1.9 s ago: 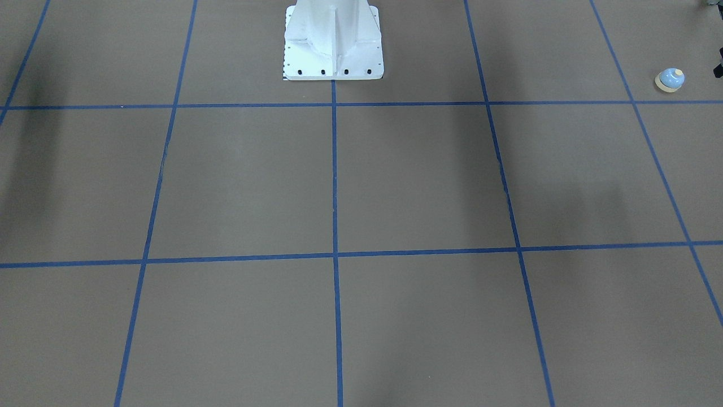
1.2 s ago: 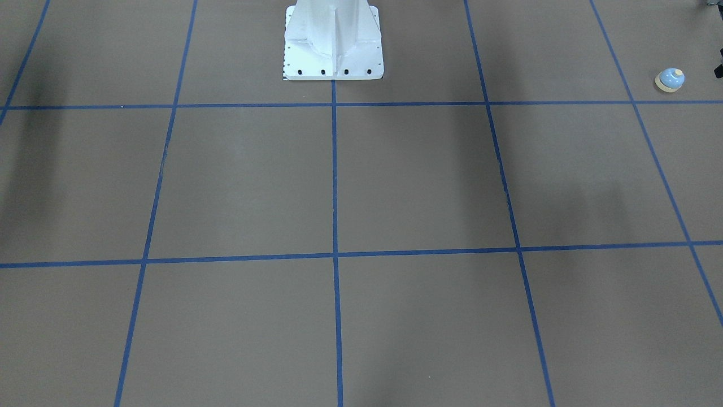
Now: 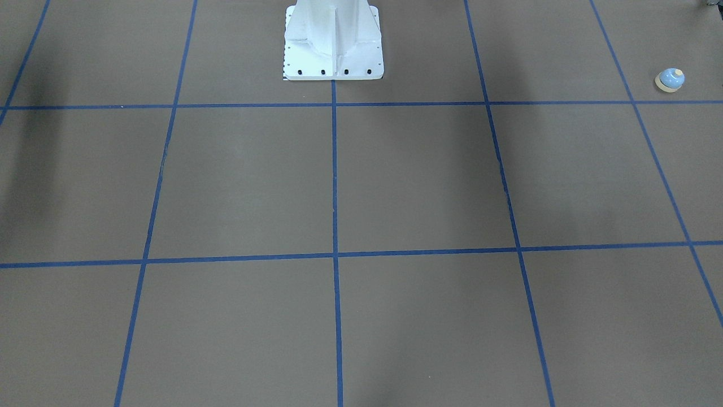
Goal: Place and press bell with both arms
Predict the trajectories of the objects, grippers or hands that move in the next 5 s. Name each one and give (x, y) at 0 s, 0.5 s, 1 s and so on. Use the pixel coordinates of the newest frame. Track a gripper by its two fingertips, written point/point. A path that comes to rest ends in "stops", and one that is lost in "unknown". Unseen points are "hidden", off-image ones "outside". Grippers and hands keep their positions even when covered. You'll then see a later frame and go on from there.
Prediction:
robot's left gripper: outside outside/(706, 93) (716, 83)/(677, 78) (710, 69)/(676, 63) (708, 65)/(676, 59) (707, 79)/(675, 72) (705, 83)/(673, 77) (700, 82)/(668, 78) (696, 82)/(665, 77) (690, 83)/(659, 77) (686, 85)/(656, 78)

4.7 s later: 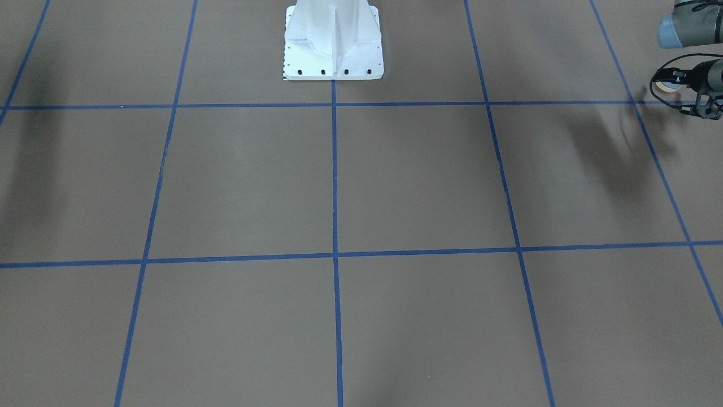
small blue bell: (670, 80) (670, 80) (670, 80) (662, 83) (653, 86) (632, 95) (548, 128) (464, 162) (419, 180) hidden hidden
robot's left gripper: (687, 84)/(656, 78) (686, 85)/(656, 78) (682, 87)/(656, 81) (678, 79)/(656, 73) (667, 76)/(643, 69) (644, 107)/(618, 102) (594, 140)/(566, 135) (483, 170)/(454, 169) (395, 205)/(367, 207) (356, 214)/(327, 216) (350, 219)/(320, 221)

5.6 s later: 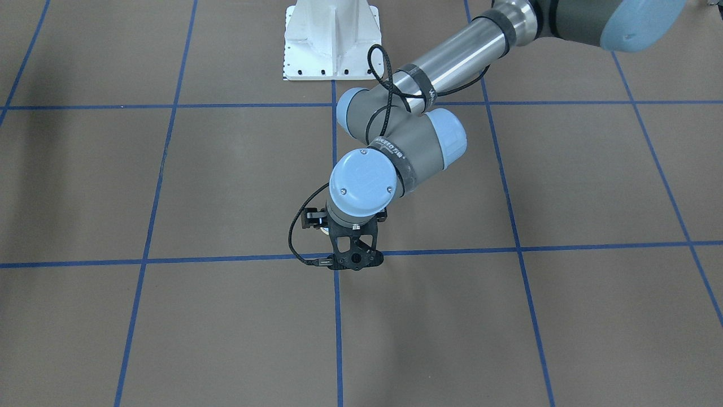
robot's left gripper: (361, 221)/(318, 224) (453, 223)/(405, 221) (631, 210)/(580, 198) outside outside stops
robot's right gripper: outside outside (55, 185)/outside (162, 186)/(109, 201) (248, 187)/(197, 198) (313, 203)/(276, 209) (330, 221)/(329, 221) stops

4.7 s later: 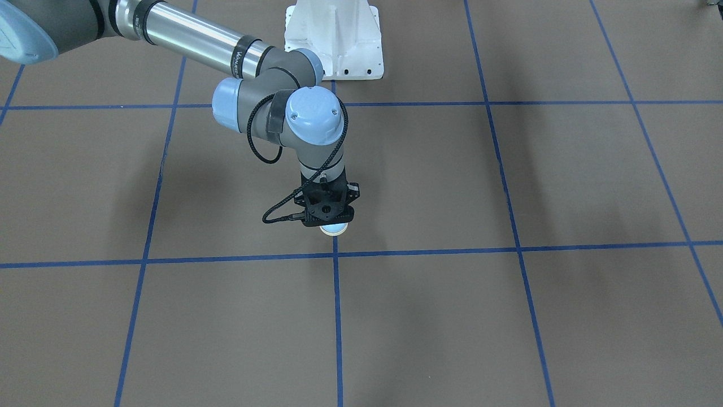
robot's right gripper: (335, 222)/(335, 222) (335, 222)/(335, 222) (339, 221)/(339, 221) (338, 225)/(334, 225) (308, 241)/(264, 246) (158, 265)/(101, 277) outside outside outside outside outside

